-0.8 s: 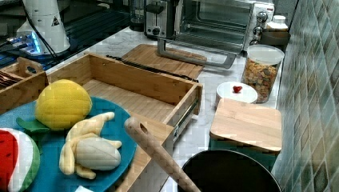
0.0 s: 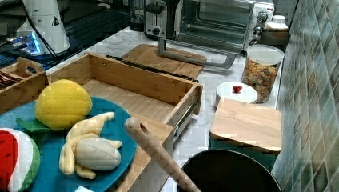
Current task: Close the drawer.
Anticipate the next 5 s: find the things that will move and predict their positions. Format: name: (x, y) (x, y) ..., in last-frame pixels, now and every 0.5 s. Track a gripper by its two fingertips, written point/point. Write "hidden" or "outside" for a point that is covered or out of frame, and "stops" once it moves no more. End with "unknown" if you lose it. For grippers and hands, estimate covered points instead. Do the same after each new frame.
wooden drawer with black handle: (126, 99) (126, 99) (126, 99) (126, 99) (126, 99) (126, 99) (117, 106) (103, 117) (86, 133) (78, 139) (78, 139)
black robot gripper: outside outside (166, 49)/(169, 49) (165, 58)/(169, 58) (162, 68)/(166, 69) (156, 71)/(160, 72) (146, 78)/(151, 78) (135, 87)/(140, 88) (120, 101)/(125, 102) (114, 107)/(119, 108) (114, 107)/(119, 108)

